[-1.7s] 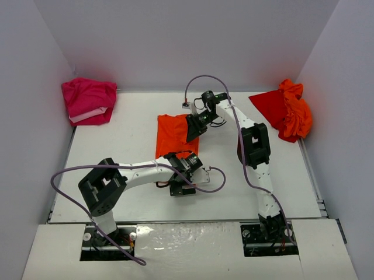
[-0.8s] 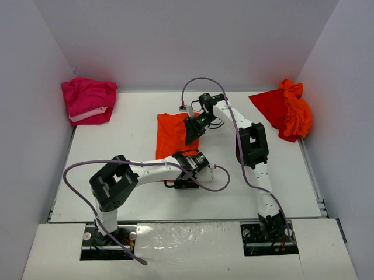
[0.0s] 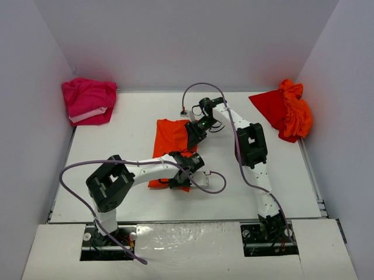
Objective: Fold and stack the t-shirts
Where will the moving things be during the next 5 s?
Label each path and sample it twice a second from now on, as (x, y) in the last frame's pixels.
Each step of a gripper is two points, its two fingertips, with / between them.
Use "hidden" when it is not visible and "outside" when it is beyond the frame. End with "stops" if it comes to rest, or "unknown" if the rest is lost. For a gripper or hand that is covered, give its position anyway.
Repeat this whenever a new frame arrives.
folded orange t-shirt: (174, 155) (176, 159) (177, 158) (179, 149) (180, 150) (181, 164) (183, 173) (185, 175) (187, 181) (187, 185) (188, 181)
left gripper: (176, 186)/(180, 186) (179, 177)/(182, 177) (180, 165)/(183, 165) (179, 155)/(182, 155) (178, 159)/(181, 160) (178, 164)/(181, 164) (183, 168)/(186, 168) (185, 177)/(188, 177) (182, 188)/(186, 189) (185, 196)/(189, 197) (184, 175)/(202, 178)
right gripper: (188, 149)/(190, 148) (194, 142)/(196, 141) (200, 137)/(203, 136) (200, 132)/(203, 131) (193, 130)/(196, 129) (190, 149)/(193, 148) (194, 148)/(197, 147) (198, 142)/(201, 142) (199, 147)/(202, 147) (200, 151)/(203, 150) (204, 147)/(207, 147)

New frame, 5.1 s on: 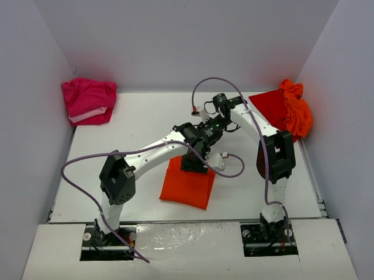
folded orange t-shirt: (189, 180) (189, 180) (189, 180) (189, 180) (189, 180) (188, 181) (190, 178) (193, 173) (195, 171) stops
left gripper: (183, 170)/(205, 172) (164, 151)/(177, 150) (155, 146)/(162, 143) (151, 147)/(157, 146) (151, 149)/(158, 149) (152, 149)/(158, 150) (153, 147)/(160, 148) (157, 145)/(165, 146) (162, 157)/(169, 161) (168, 165)/(173, 168) (173, 167)/(176, 169)
right gripper: (206, 146)/(209, 146) (206, 154)/(209, 153) (206, 163)/(209, 161) (204, 178)/(207, 178) (203, 185)/(205, 185) (202, 182)/(204, 182) (203, 178)/(205, 178) (207, 170)/(210, 169) (208, 166)/(210, 166) (209, 167)/(211, 167) (212, 169)/(214, 169)

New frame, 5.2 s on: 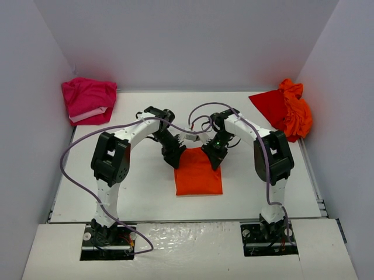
folded orange t-shirt: (198, 171) (199, 171) (196, 172) (195, 169) (194, 166) (194, 160) (193, 156) (196, 148) stops
left gripper: (175, 167)/(177, 169) (180, 169)/(183, 170) (176, 168)/(179, 169) (175, 164)/(178, 165) (175, 162)/(178, 163) (175, 156)/(178, 157) (172, 150)/(177, 149) (171, 143)/(185, 128) (161, 135)/(170, 118) (166, 146)/(170, 148) (179, 148)/(182, 150)
right gripper: (213, 170)/(216, 170) (214, 171)/(217, 170) (212, 171)/(214, 171) (210, 168)/(213, 168) (210, 165)/(212, 164) (207, 159)/(210, 158) (203, 151)/(207, 153) (196, 128)/(206, 144) (207, 131)/(215, 146) (208, 159)/(211, 158) (205, 167)/(208, 165)

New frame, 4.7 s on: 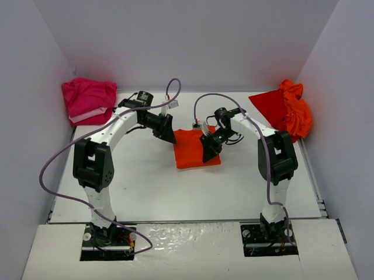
left gripper: (172, 142)/(176, 143) (183, 153)/(186, 154) (191, 160)/(194, 162) (190, 159)/(193, 160) (185, 154)/(189, 156) (182, 148)/(189, 152) (174, 147)/(181, 150) (165, 151)/(172, 151) (156, 157)/(164, 153) (165, 159)/(173, 153) (175, 155)/(183, 149)
right gripper: (203, 162)/(206, 161) (206, 170)/(208, 168) (208, 175)/(210, 174) (207, 173)/(210, 172) (206, 165)/(209, 164) (206, 158)/(212, 154) (208, 155)/(214, 152) (213, 149)/(220, 146) (219, 143)/(226, 140) (221, 147)/(228, 144) (218, 150)/(225, 146)

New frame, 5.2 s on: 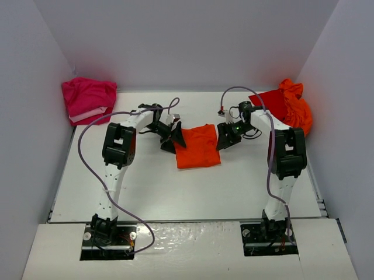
folded orange t-shirt: (196, 148) (200, 147) (195, 145) (173, 131) (138, 100) (109, 89) (94, 94) (88, 95) stops
left gripper: (176, 153)/(186, 148) (183, 150)/(191, 149) (180, 146)/(183, 147) (162, 130)/(164, 132) (136, 98)/(138, 100) (107, 86)/(110, 88) (81, 93)/(84, 95) (72, 89)/(77, 90) (67, 82)/(82, 81) (76, 92)/(91, 91) (91, 107)/(101, 107)
right gripper: (217, 150)/(224, 147) (209, 157)/(216, 154) (208, 157)/(215, 155) (209, 155)/(216, 152) (212, 150)/(219, 147) (213, 148)/(220, 145) stops

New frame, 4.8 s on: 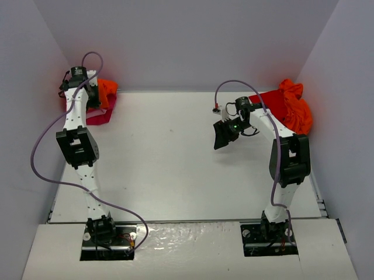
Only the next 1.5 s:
left gripper: (88, 106)/(99, 106) (96, 109)/(104, 110) (100, 114)/(106, 114) (95, 115)/(103, 114)

